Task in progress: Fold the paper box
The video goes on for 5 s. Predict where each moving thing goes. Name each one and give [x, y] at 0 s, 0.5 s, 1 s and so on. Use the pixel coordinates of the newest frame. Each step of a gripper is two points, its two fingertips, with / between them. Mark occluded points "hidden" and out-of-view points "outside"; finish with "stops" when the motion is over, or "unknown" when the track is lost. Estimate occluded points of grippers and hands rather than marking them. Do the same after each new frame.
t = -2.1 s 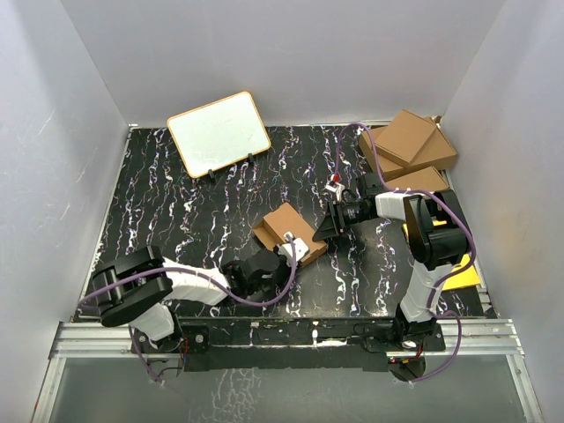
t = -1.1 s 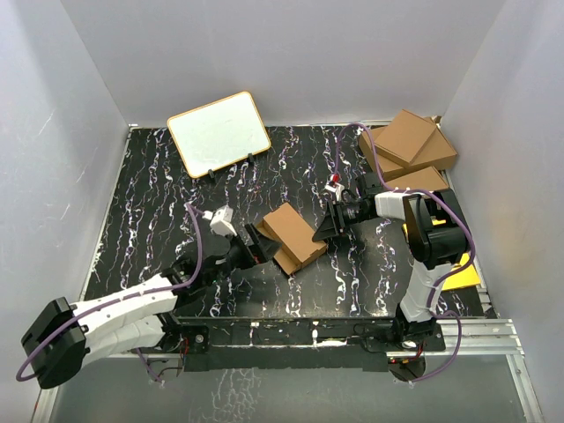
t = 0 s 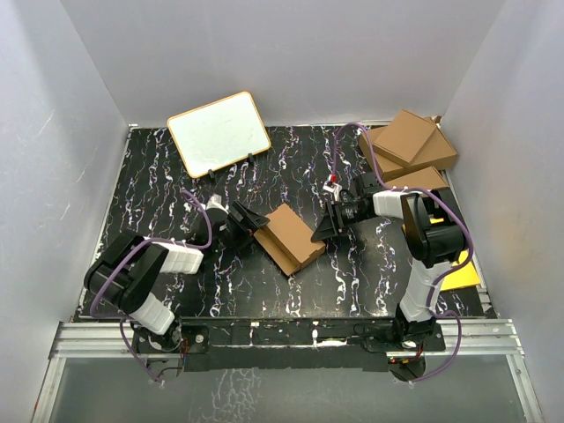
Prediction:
robot's left gripper: [255, 234]/[267, 219] [260, 231]/[267, 222] [262, 228]/[268, 221] [255, 237]/[269, 222] [271, 262]/[284, 246] [289, 270]/[300, 255] [295, 264]/[299, 258] [296, 264]/[300, 258] [277, 258]/[294, 244] [247, 236]/[263, 222] [253, 234]/[266, 221]
robot's right gripper: [311, 240]/[315, 239] [310, 240]/[314, 240] [310, 240]/[314, 240] [309, 240]/[313, 240] [309, 240]/[313, 240] [309, 240]/[313, 240] [309, 240]/[313, 240] [309, 240]/[313, 240] [310, 240]/[315, 237] [309, 217]/[315, 211] [293, 218]/[298, 215]

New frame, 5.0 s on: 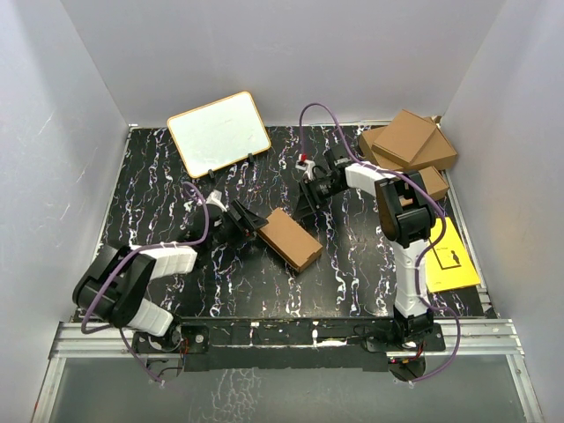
robot's left gripper: [254, 234]/[266, 221] [257, 232]/[265, 223] [259, 231]/[265, 225] [261, 229]/[265, 226] [253, 229]/[264, 220] [269, 256]/[279, 251] [276, 276]/[287, 267] [279, 273]/[289, 264] [284, 272]/[293, 264] stops
robot's right gripper: [293, 218]/[298, 216] [289, 217]/[294, 214] [286, 219]/[290, 218] [287, 220]/[289, 219] [295, 215]/[300, 209] [311, 249]/[310, 236] [312, 246]/[315, 237] [310, 251]/[313, 245] [309, 252]/[312, 247] stops

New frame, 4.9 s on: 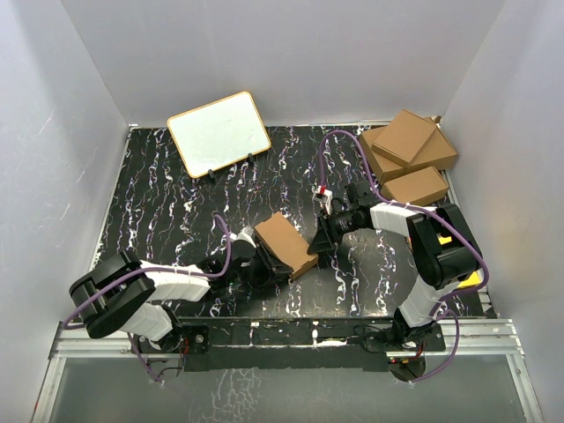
brown cardboard box: [285, 245] [285, 245] [285, 245] [285, 245] [287, 244] [289, 243] [286, 241] [282, 239] [262, 233] [227, 226] [199, 224]
robot's left gripper: [288, 272]/[292, 269] [285, 273]/[291, 267] [262, 260]/[279, 251] [253, 257]/[267, 244] [257, 254]/[270, 240] [264, 247]/[274, 232] [273, 238]/[278, 229] [271, 234]/[277, 227] [243, 228]/[252, 221] [214, 215]/[229, 211] [181, 204]/[196, 206]
robot's right gripper: [307, 252]/[309, 249] [306, 253]/[309, 248] [307, 246]/[309, 243] [304, 246]/[308, 246] [306, 245]/[309, 246] [308, 244]/[310, 245] [309, 244]/[310, 245] [308, 240]/[311, 242] [312, 229]/[315, 226] [305, 237]/[307, 232] [304, 240]/[306, 234]

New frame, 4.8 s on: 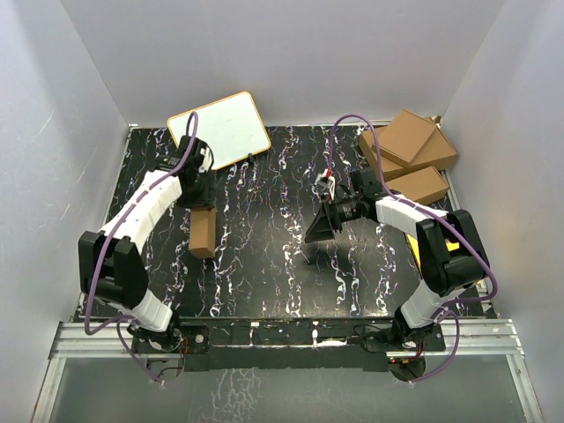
brown cardboard box: [204, 225] [191, 222] [227, 225] [265, 230] [273, 231] stops
robot's left gripper: [193, 208]/[208, 208] [163, 204]/[178, 206] [219, 206]/[232, 204] [261, 214]/[275, 215] [264, 213]/[288, 218] [260, 210]/[284, 212] [273, 239]/[276, 239] [275, 246]/[278, 246] [274, 248]/[276, 247] [264, 241]/[278, 238] [257, 241]/[276, 237]
robot's right gripper: [304, 239]/[306, 234] [304, 240]/[306, 234] [308, 243]/[306, 234] [313, 246]/[309, 231] [320, 241]/[318, 227] [317, 239]/[316, 231] [313, 232]/[314, 228] [313, 232]/[314, 228] [313, 232]/[314, 228] [306, 211]/[307, 206] [287, 208]/[289, 206]

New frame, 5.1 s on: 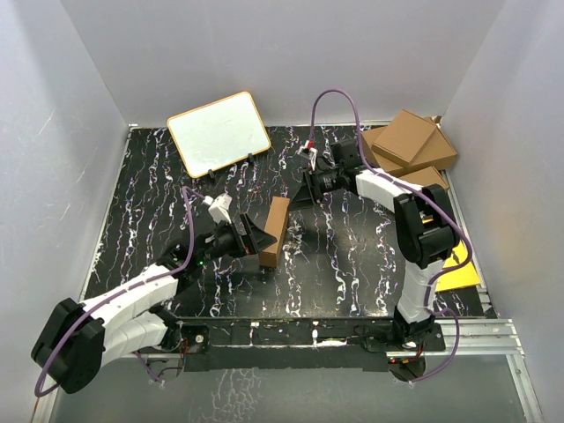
brown cardboard box: [275, 232] [273, 232] [272, 232] [272, 232] [272, 232] [272, 232] [272, 232] [267, 231] [244, 226] [203, 224] [197, 224]
robot's left gripper: [257, 242]/[276, 238] [253, 242]/[272, 238] [247, 243]/[267, 239] [246, 244]/[266, 239] [243, 236]/[266, 230] [249, 217]/[278, 214] [256, 222]/[286, 225] [260, 227]/[277, 230] [232, 220]/[247, 223] [186, 216]/[208, 220] [189, 218]/[218, 225]
robot's right gripper: [287, 208]/[288, 206] [285, 207]/[287, 206] [284, 204]/[285, 203] [280, 197]/[280, 197] [280, 200]/[281, 200] [316, 206]/[318, 203] [330, 210]/[333, 206] stops

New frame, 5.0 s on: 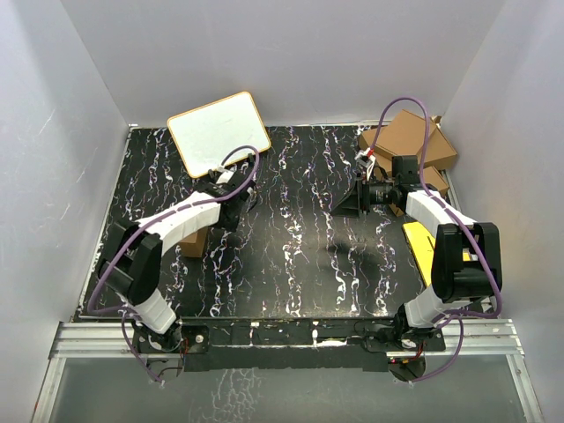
brown cardboard box: [197, 224] [197, 224] [197, 224] [192, 222] [187, 221] [189, 222] [199, 224] [208, 227] [214, 228] stops
robot's left gripper: [189, 218]/[218, 225] [191, 214]/[222, 217] [179, 213]/[208, 212] [187, 222]/[204, 221] [179, 219]/[194, 218] [186, 220]/[201, 222] [198, 225]/[225, 232] [214, 221]/[245, 227] [238, 221]/[265, 223] [233, 194]/[255, 190] [219, 154]/[244, 153]
robot's right gripper: [330, 212]/[333, 207] [330, 212]/[333, 208] [330, 212]/[333, 208] [330, 213]/[332, 209] [330, 213]/[332, 209] [330, 214]/[332, 210] [330, 216]/[332, 212] [330, 215]/[332, 212] [336, 213]/[341, 208] [368, 175]/[387, 159] [392, 136]/[421, 120]

